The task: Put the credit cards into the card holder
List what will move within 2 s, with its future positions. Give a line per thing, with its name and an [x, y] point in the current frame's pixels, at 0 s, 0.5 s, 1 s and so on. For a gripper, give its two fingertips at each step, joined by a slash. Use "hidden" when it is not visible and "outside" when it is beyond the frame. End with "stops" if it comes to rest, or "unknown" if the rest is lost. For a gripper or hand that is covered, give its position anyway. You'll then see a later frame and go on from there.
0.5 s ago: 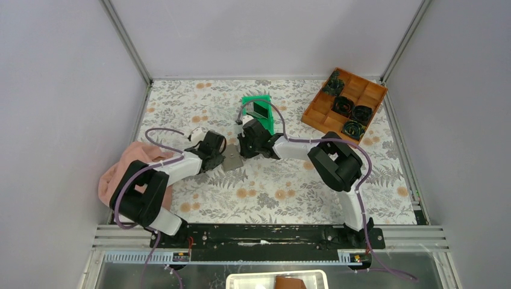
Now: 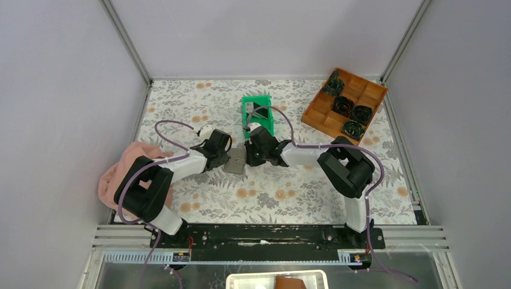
grey card holder: [236, 161] [239, 161] [246, 164] stops
robot's left gripper: [224, 159]/[224, 159] [228, 161]/[229, 160] [225, 165]/[233, 162] [210, 142]/[231, 135] [199, 131]/[221, 125]
robot's right gripper: [248, 163]/[249, 163] [252, 163]/[253, 162] [259, 163]/[266, 161] [283, 140]/[304, 138] [299, 135]/[322, 134]

